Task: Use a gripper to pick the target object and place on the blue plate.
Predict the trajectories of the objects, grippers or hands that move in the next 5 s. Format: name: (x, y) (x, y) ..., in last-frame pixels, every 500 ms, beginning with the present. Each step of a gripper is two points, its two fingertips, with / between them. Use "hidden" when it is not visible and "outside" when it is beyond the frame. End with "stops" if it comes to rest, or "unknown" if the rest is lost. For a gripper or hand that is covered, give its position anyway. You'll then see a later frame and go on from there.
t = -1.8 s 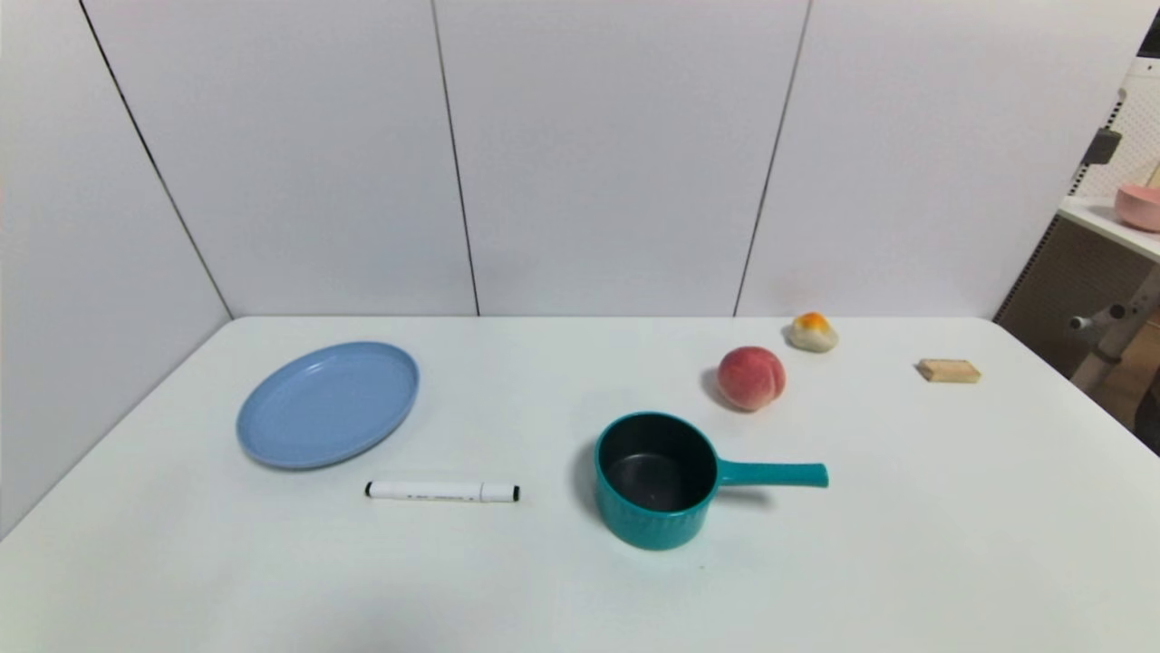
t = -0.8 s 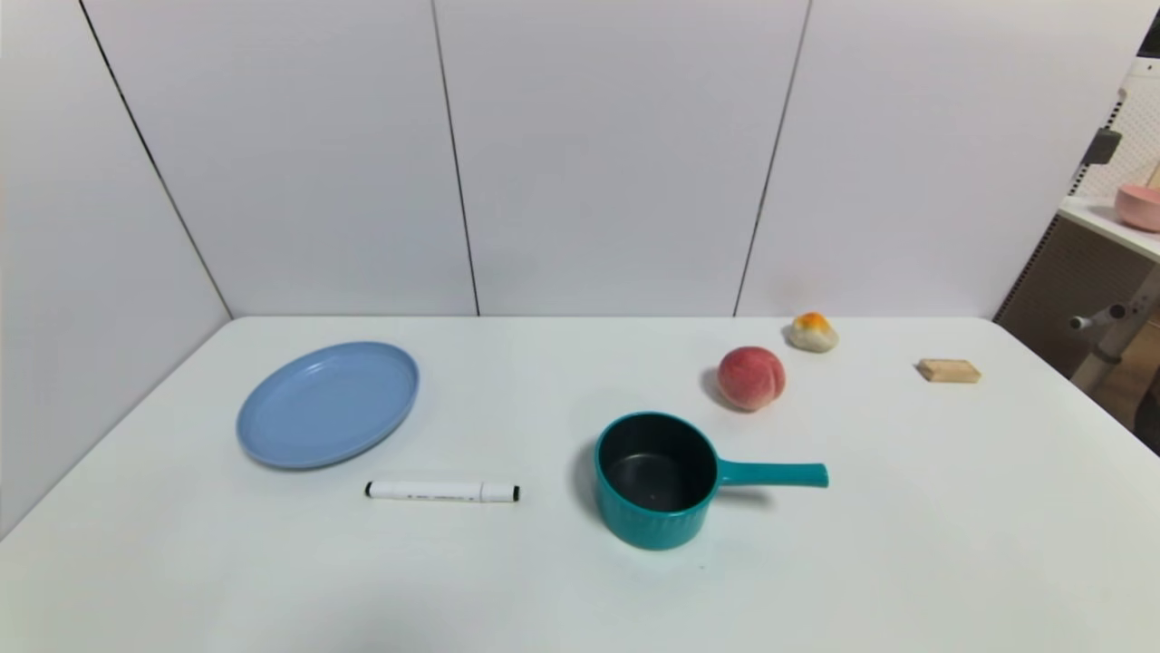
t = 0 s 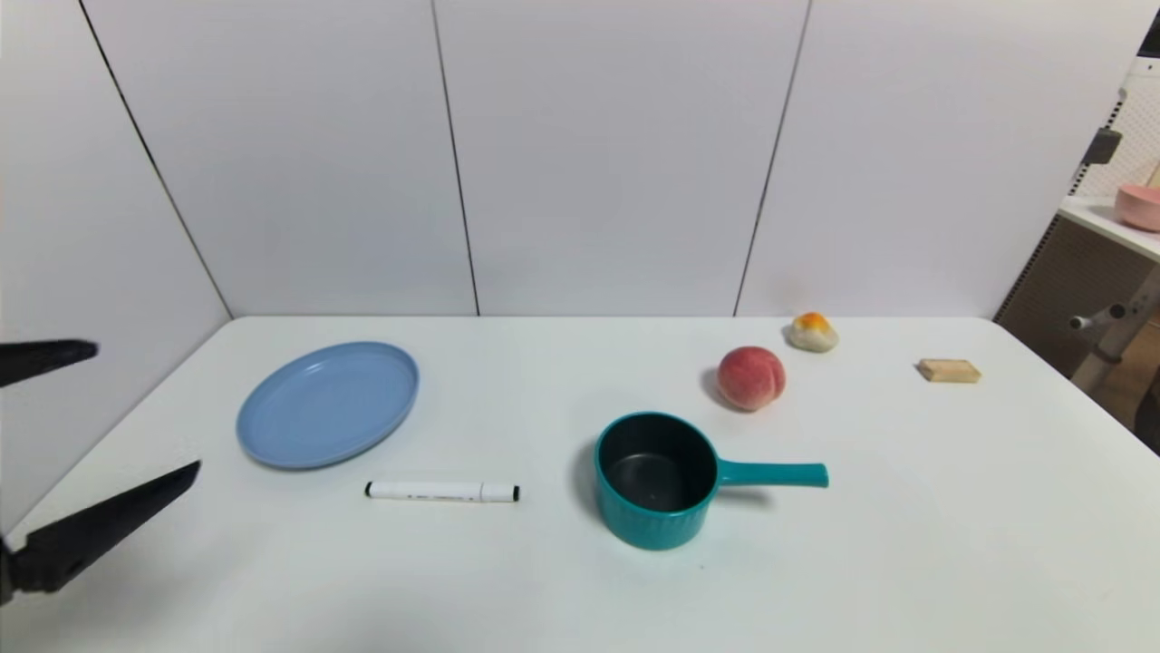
teal saucepan: (672, 479) (672, 479) (672, 479) (672, 479) (672, 479) (675, 483) (662, 464) (627, 393) (569, 335) (440, 314) (359, 315)
robot's left gripper: (76, 352)/(181, 468) (491, 354)/(488, 480) (636, 443)/(638, 562) (645, 476)/(655, 589) (648, 477)/(661, 586) (655, 492)/(670, 583) (663, 527)/(665, 538) (665, 502)/(666, 509) (599, 367)/(601, 373) (449, 312)/(451, 317) (366, 355)/(368, 360)

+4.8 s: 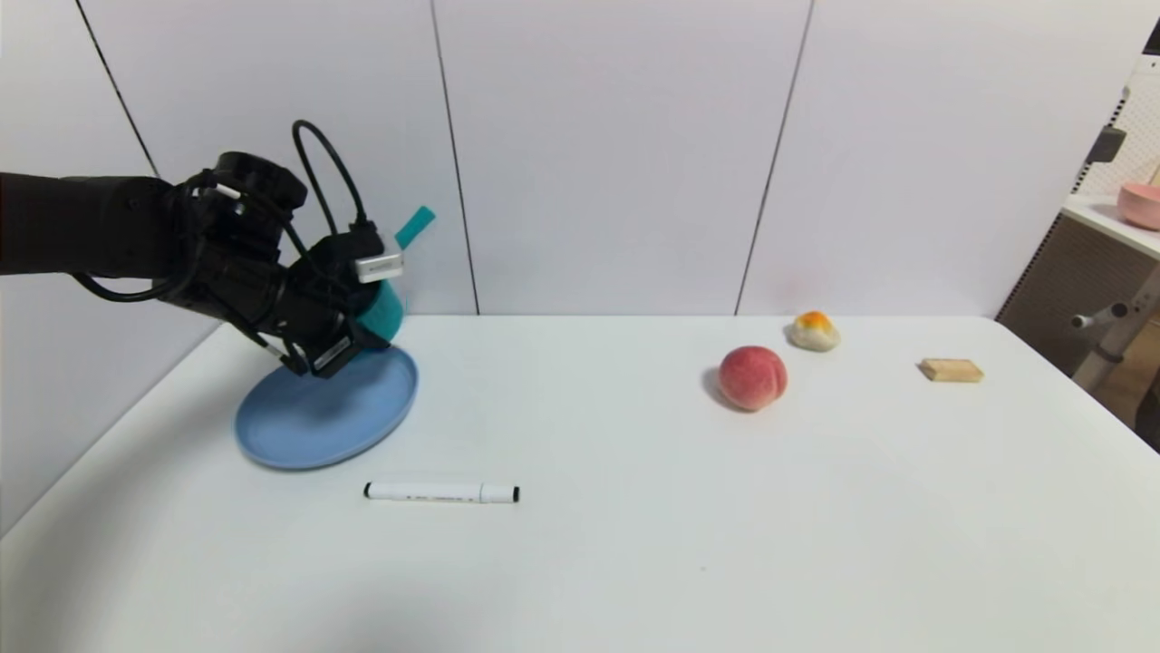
teal saucepan: (362, 301) (354, 336) (346, 371) stops
robot's left gripper: (388, 339)/(390, 343) (359, 373)/(360, 377) (351, 393)/(360, 420) (340, 358)/(358, 408) (305, 300)/(344, 362) (196, 335)/(269, 408) (96, 503)/(201, 582) (4, 602)/outside outside outside outside

